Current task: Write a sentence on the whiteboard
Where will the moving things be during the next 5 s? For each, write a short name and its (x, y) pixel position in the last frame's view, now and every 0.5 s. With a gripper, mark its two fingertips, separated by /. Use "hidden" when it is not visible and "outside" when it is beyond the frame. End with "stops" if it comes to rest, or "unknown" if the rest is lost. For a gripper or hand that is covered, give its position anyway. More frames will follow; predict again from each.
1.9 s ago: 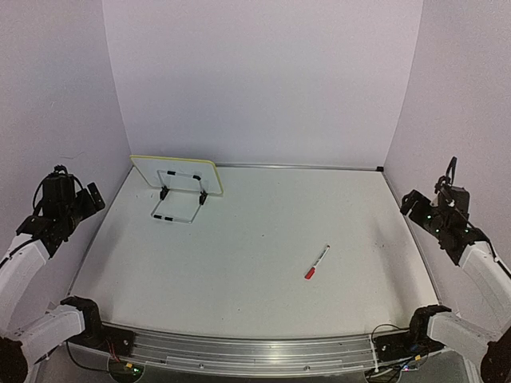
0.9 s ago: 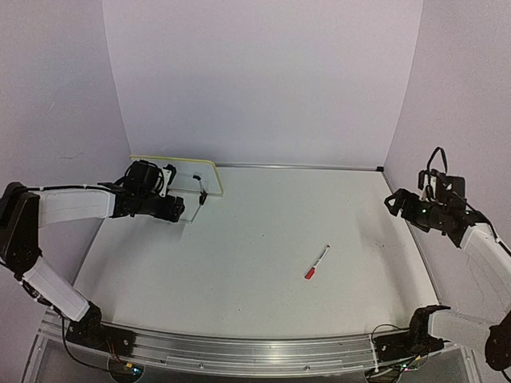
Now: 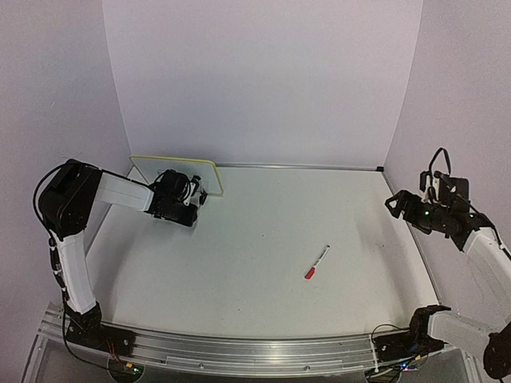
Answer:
yellow-framed whiteboard on stand: (177, 177) (176, 179) (178, 180) (179, 180) (179, 180) (179, 180) (179, 180) (181, 179) (182, 171) (185, 168) (208, 174)
left gripper: (196, 213)/(190, 210) (200, 215)/(194, 212) (214, 232)/(209, 229) (217, 238)/(213, 233) (195, 225)/(189, 218) (174, 224)/(168, 217) (173, 223)/(167, 218) (170, 216)/(165, 211) (175, 211)/(170, 206) (178, 210)/(174, 206) (193, 214)/(190, 208)
right gripper: (385, 203)/(394, 196) (386, 204)/(395, 197) (384, 205)/(394, 198) (383, 205)/(392, 199) (381, 206)/(390, 200) (379, 208)/(389, 201) (379, 213)/(388, 206) (378, 214)/(388, 207) (378, 214)/(388, 207) (371, 218)/(379, 211) (358, 218)/(366, 211)

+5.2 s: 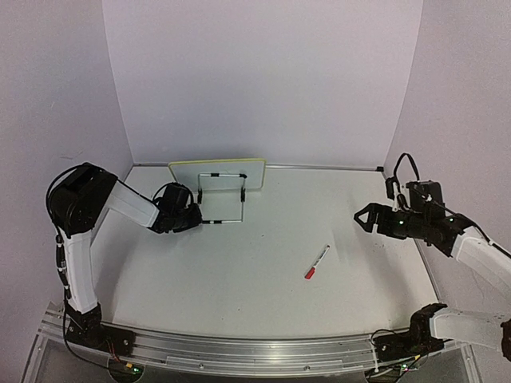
yellow-framed whiteboard on stand: (218, 176) (235, 192) (240, 198) (241, 198) (243, 197) (245, 195) (243, 197) stops
left gripper: (200, 215)/(197, 209) (208, 225)/(204, 219) (208, 231)/(203, 223) (206, 236)/(196, 224) (215, 232)/(202, 219) (217, 224)/(203, 212) (212, 212)/(202, 202) (208, 192)/(200, 184) (213, 162)/(202, 157) (235, 175)/(222, 165) (243, 179)/(230, 165)
right gripper: (354, 217)/(361, 211) (340, 221)/(347, 214) (325, 210)/(331, 204) (313, 191)/(318, 185) (294, 193)/(297, 186) (280, 203)/(282, 195) (263, 212)/(268, 205) (256, 218)/(262, 211) (273, 218)/(278, 211) (285, 221)/(289, 214) (288, 222)/(292, 215)

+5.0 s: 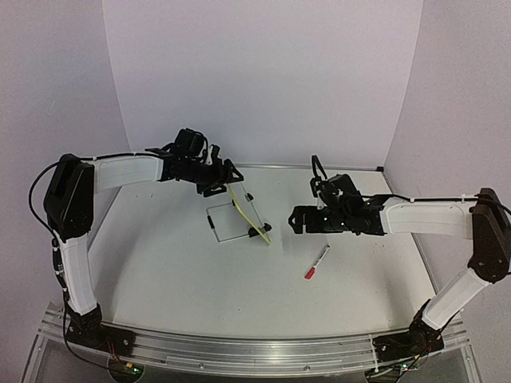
yellow-framed whiteboard on stand: (241, 199) (240, 202) (238, 203) (238, 203) (238, 203) (235, 209) (232, 214) (230, 214) (233, 213) (249, 208) (260, 206)
left gripper: (244, 179)/(231, 165) (244, 182)/(232, 167) (235, 181)/(225, 165) (210, 160)/(202, 151) (185, 139)/(178, 137) (182, 146)/(175, 144) (178, 151)/(171, 149) (173, 152)/(166, 149) (171, 152)/(164, 150) (169, 157)/(162, 154) (167, 165)/(160, 162)
right gripper: (288, 222)/(292, 215) (278, 222)/(283, 215) (265, 235)/(270, 229) (259, 235)/(264, 229) (254, 235)/(259, 229) (247, 250)/(251, 243) (237, 264)/(241, 256) (227, 268)/(232, 260) (228, 263)/(233, 257) (228, 267)/(228, 258) (234, 268)/(232, 258)

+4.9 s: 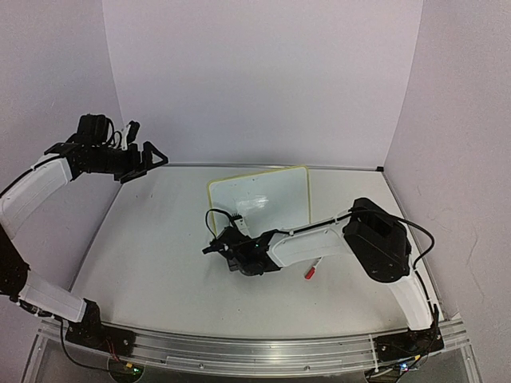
white marker pen: (320, 258) (320, 258) (320, 258) (320, 258) (320, 258) (320, 258) (321, 258) (321, 246) (292, 217) (272, 201) (270, 199)
red marker cap: (310, 273) (310, 273) (310, 273) (310, 273) (310, 273) (310, 273) (313, 274) (315, 263) (286, 237) (265, 223) (261, 222)
left gripper: (168, 161)/(161, 158) (163, 182)/(157, 178) (164, 213)/(158, 210) (168, 235)/(162, 231) (169, 235)/(163, 231) (169, 235)/(163, 231) (177, 240)/(172, 236) (192, 229)/(189, 225) (239, 226)/(236, 221) (268, 227)/(264, 222) (266, 225)/(263, 220)
right gripper: (231, 267)/(229, 258) (245, 271)/(242, 260) (285, 261)/(286, 248) (308, 255)/(315, 246) (311, 255)/(323, 253) (314, 256)/(328, 257) (317, 256)/(326, 258) (318, 243)/(323, 244) (291, 214)/(294, 211) (272, 198)/(275, 192) (270, 195)/(273, 190)

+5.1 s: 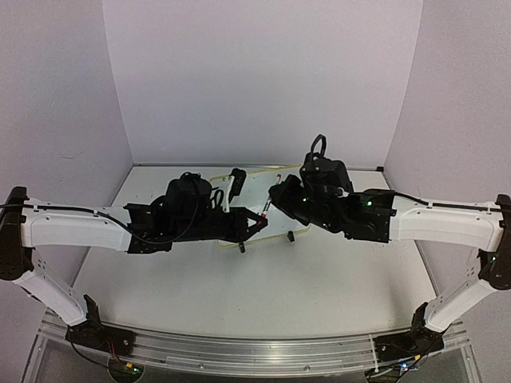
white marker pen: (270, 199) (261, 213) (249, 231) (252, 235) (253, 238) (274, 224) (306, 200) (313, 198) (313, 201) (302, 205) (273, 200)
red marker cap: (260, 222) (246, 232) (225, 248) (227, 252) (228, 254) (216, 248) (196, 237) (181, 240) (167, 247) stops
left gripper: (266, 224)/(263, 219) (251, 235)/(249, 232) (229, 252)/(227, 248) (231, 256)/(229, 252) (232, 259)/(230, 255) (220, 253)/(219, 249) (200, 241)/(199, 237) (185, 242)/(182, 238) (170, 246)/(167, 241) (173, 238)/(166, 228) (184, 212)/(181, 209)
right gripper: (270, 195)/(273, 190) (264, 197)/(270, 194) (261, 213)/(264, 209) (257, 229)/(258, 224) (256, 235)/(257, 231) (278, 223)/(278, 220) (314, 199)/(314, 196) (319, 198)/(319, 195) (317, 202)/(317, 199) (304, 207)/(305, 203) (275, 202)/(276, 198)

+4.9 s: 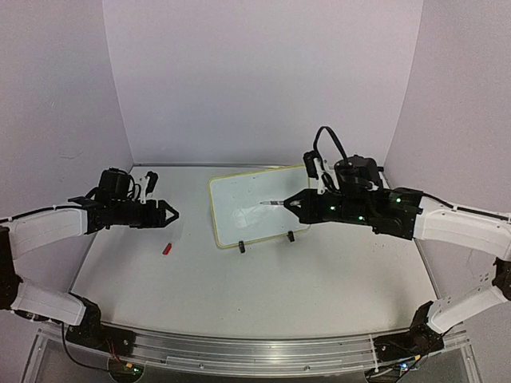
white marker pen: (282, 203) (250, 192) (237, 188) (237, 185) (238, 185) (237, 182) (237, 184) (237, 187) (238, 196) (238, 188) (238, 182)
left gripper: (179, 215)/(176, 212) (198, 204)/(195, 201) (212, 205)/(210, 203) (218, 207)/(216, 205) (220, 208)/(218, 205) (220, 209)/(219, 207) stops
right gripper: (283, 205)/(284, 201) (253, 194)/(253, 190) (239, 190)/(240, 186) (239, 187)/(240, 184) (240, 186)/(241, 183) (240, 183)/(240, 180) (239, 185)/(240, 182) (239, 188)/(240, 185) (240, 197)/(241, 193) (240, 190)/(241, 186) (240, 184)/(241, 181)

